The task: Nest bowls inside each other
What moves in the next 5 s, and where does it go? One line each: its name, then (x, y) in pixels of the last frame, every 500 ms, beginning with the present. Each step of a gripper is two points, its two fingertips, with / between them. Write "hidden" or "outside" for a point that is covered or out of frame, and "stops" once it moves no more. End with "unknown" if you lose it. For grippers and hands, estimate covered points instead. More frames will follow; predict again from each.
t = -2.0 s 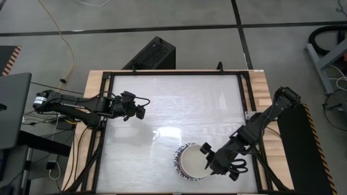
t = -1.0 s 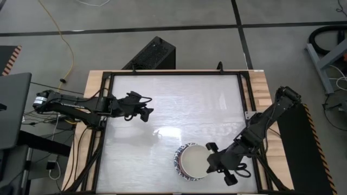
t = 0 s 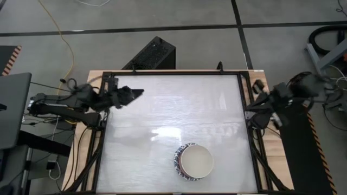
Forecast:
robot's left gripper: (145, 91)/(144, 93) (127, 80)/(124, 88) (116, 92)/(106, 102) (129, 123)/(113, 130) (127, 108)/(118, 116) (117, 92)/(115, 98) (127, 100)/(127, 107) (131, 104)/(132, 111) (132, 104)/(133, 111) (130, 103)/(133, 110) (136, 109)/(136, 116)
robot's right gripper: (240, 112)/(239, 111) (263, 103)/(262, 101) (287, 118)/(285, 117) (280, 121)/(278, 120) (278, 122)/(276, 121) (266, 117)/(265, 115) (251, 126)/(250, 125) (238, 130)/(237, 128) (226, 127)/(225, 125) (224, 123)/(223, 122) (222, 121)/(221, 120)

